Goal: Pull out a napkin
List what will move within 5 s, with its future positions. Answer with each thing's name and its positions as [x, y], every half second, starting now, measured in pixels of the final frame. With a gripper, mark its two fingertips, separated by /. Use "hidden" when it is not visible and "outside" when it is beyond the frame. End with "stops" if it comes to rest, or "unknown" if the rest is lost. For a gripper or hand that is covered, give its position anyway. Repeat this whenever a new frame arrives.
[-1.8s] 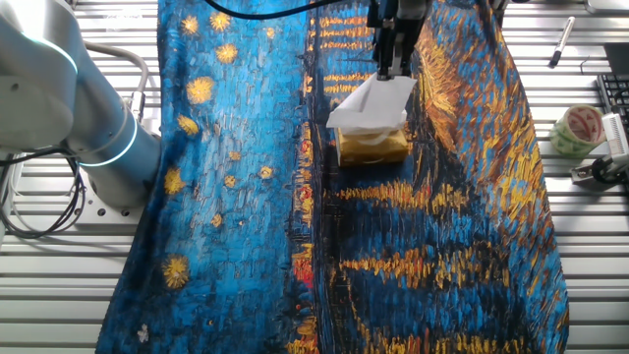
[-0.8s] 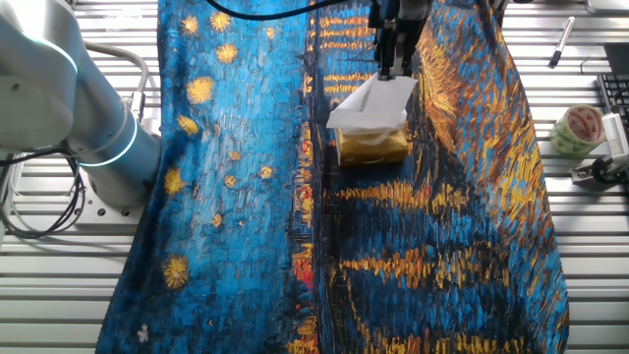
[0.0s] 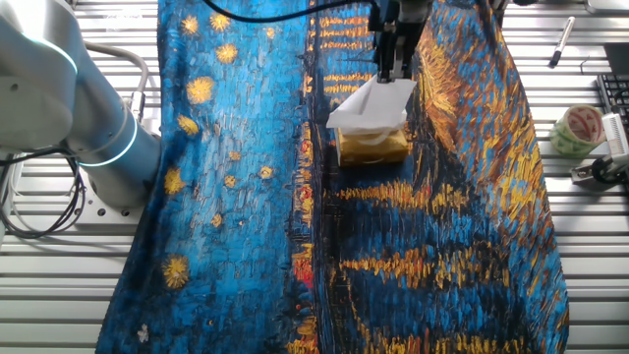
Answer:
white paper napkin: [374, 106] [373, 115] [370, 123] [369, 131] [372, 138] [376, 148] [381, 154] stops
gripper: [383, 81]/[383, 81] [382, 91]/[382, 91] [381, 99]/[381, 99] [380, 107]/[380, 107] [383, 115]/[383, 115] [389, 127]/[389, 127] [394, 132]/[394, 132] stops

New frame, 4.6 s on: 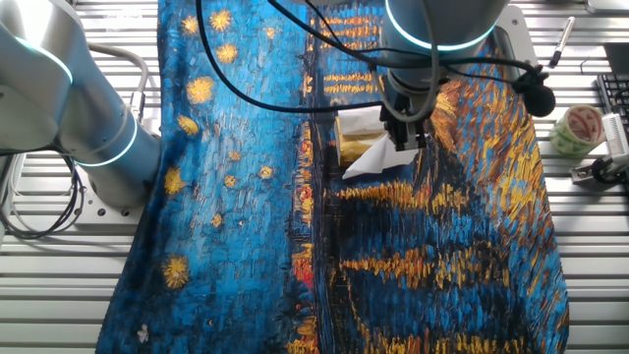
gripper: [395, 135]/[395, 135] [395, 136]/[395, 136] [396, 136]/[396, 136] [395, 136]/[395, 136] [395, 135]/[395, 135] [395, 135]/[395, 135] [395, 134]/[395, 137] [393, 129]/[396, 142] [392, 124]/[398, 146] [391, 119]/[399, 150] [390, 112]/[401, 156]

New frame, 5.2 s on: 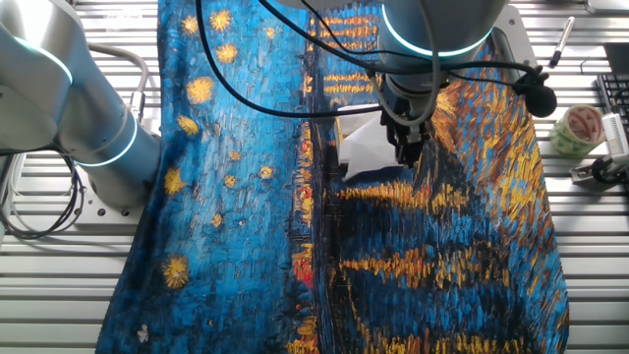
white paper napkin: [372, 148] [372, 148] [373, 150] [374, 152] [374, 157] [373, 158] [377, 164] [385, 171] [388, 172] [398, 174] [400, 175]
gripper: [390, 111]/[401, 156] [390, 111]/[401, 156] [391, 117]/[400, 152] [391, 118]/[399, 152] [389, 122]/[397, 155] [386, 120]/[394, 153] [388, 127]/[397, 159] stops

